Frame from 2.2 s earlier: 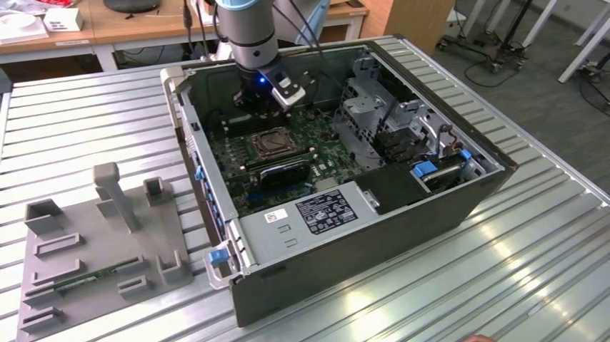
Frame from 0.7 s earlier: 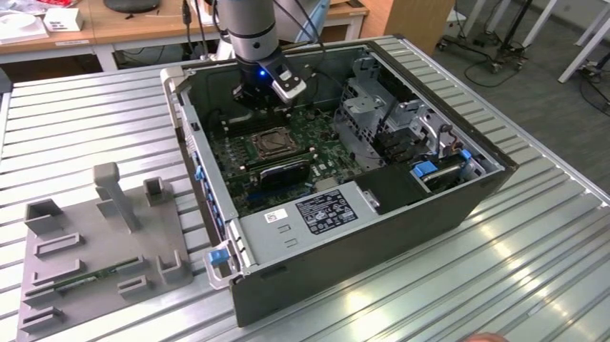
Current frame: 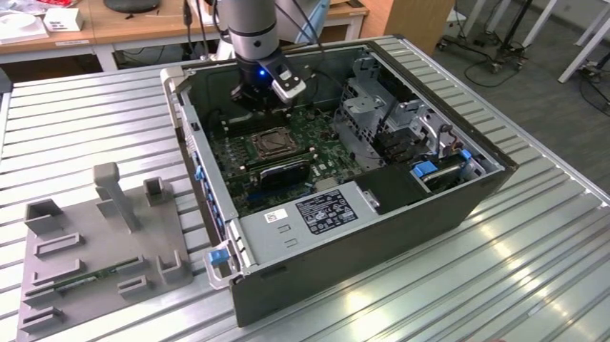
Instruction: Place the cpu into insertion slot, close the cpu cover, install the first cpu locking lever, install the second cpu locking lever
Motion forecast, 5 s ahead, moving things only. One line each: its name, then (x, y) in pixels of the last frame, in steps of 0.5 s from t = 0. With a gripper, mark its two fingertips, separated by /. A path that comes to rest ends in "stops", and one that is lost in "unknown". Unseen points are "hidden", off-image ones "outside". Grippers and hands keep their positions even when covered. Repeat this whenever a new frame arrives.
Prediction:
gripper: (271, 121)/(271, 121) (268, 123)/(268, 123) (268, 123)/(267, 123) (267, 124)/(267, 124) (266, 127)/(266, 127) (264, 128)/(264, 128) (265, 128)/(264, 128) (267, 128)/(267, 128) (268, 129)/(268, 129) (270, 131)/(269, 131) (271, 133)/(270, 133)

